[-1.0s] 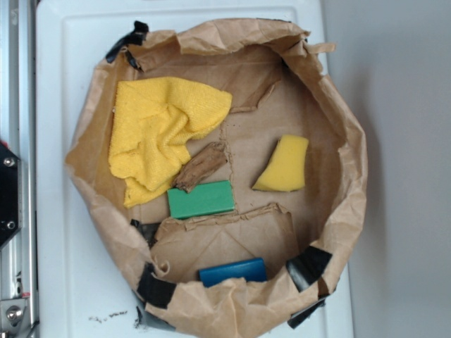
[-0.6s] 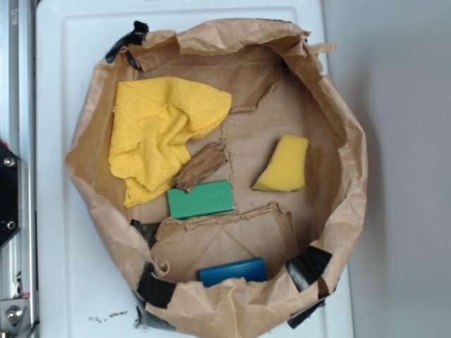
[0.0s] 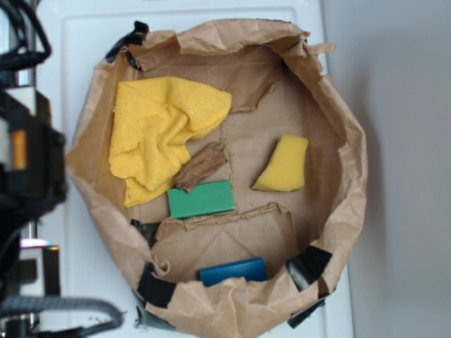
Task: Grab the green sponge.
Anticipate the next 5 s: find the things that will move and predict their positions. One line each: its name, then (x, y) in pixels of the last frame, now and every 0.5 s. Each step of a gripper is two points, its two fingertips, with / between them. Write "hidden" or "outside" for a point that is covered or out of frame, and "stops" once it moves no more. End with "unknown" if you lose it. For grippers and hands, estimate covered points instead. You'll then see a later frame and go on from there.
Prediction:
yellow sponge: (284, 165) (284, 165) (284, 165) (284, 165) (284, 165) (285, 168) (288, 178) (288, 178) (288, 178) (288, 178) (293, 178)
black robot gripper: (41, 113)/(48, 268) (64, 117)/(79, 264) (163, 131)/(198, 240) (208, 139)/(240, 219) (246, 137)/(274, 208) (305, 131)/(326, 195) (307, 132)/(326, 197) (289, 116)/(307, 187) (245, 116)/(265, 189) (248, 150)/(273, 221) (275, 156)/(298, 224)

